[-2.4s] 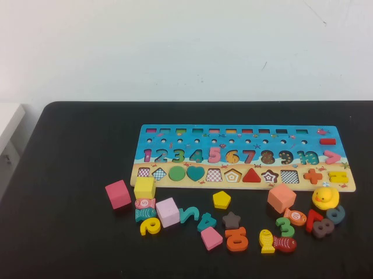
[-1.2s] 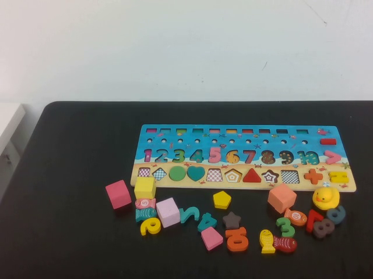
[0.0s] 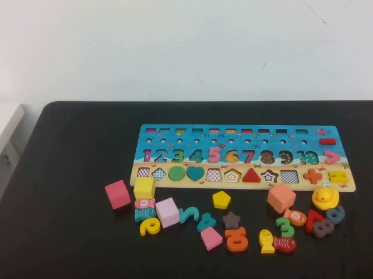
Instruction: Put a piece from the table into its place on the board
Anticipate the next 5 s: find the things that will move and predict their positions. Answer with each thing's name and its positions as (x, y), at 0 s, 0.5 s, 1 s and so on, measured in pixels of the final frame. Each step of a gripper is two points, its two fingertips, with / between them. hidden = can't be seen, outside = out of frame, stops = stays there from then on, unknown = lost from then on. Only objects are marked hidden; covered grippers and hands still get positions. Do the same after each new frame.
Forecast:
yellow pentagon piece: (221, 200) (221, 200) (221, 200) (221, 200) (221, 200) (221, 200) (228, 202) (232, 201) (231, 187) (239, 161) (237, 165)
robot's right gripper: outside (287, 160)/(291, 159) (219, 183)/(244, 179) (205, 192)/(231, 191) (209, 192)/(234, 194) (212, 195)/(236, 197) (211, 196)/(235, 198) (224, 203)/(242, 202) (217, 187)/(236, 184) (232, 164)/(250, 157) (228, 177)/(245, 172)

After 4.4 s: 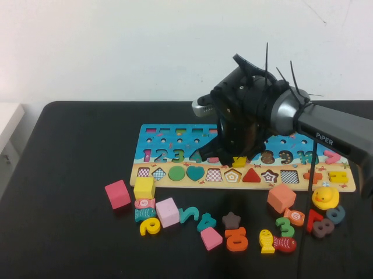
yellow pentagon piece: (239, 160) (237, 164) (236, 169) (234, 173) (234, 172) (234, 175) (234, 175) (235, 176) (241, 174) (245, 174) (244, 178)
wooden puzzle board: (241, 158) (241, 158) (241, 158) (241, 158) (241, 158) (241, 158) (241, 158) (243, 160) (247, 161) stops
robot's right gripper: (230, 162)/(247, 156) (229, 174)/(246, 169) (225, 174)/(242, 169) (226, 174)/(243, 170) (225, 173)/(241, 168) (225, 176)/(242, 171) (226, 177)/(242, 172) (227, 178)/(244, 174) (234, 175)/(251, 170) (237, 180)/(254, 175) (236, 180)/(253, 176)

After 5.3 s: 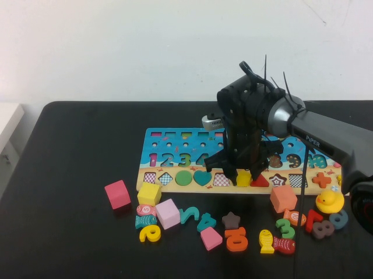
robot's right gripper: (234, 181)/(252, 177) (234, 181)/(251, 177) (234, 181)/(251, 177) (233, 176)/(251, 171) (234, 181)/(251, 176) (230, 181)/(252, 175) (228, 170)/(251, 164) (234, 145)/(240, 142) (281, 6)/(282, 5) (355, 3)/(357, 2) outside

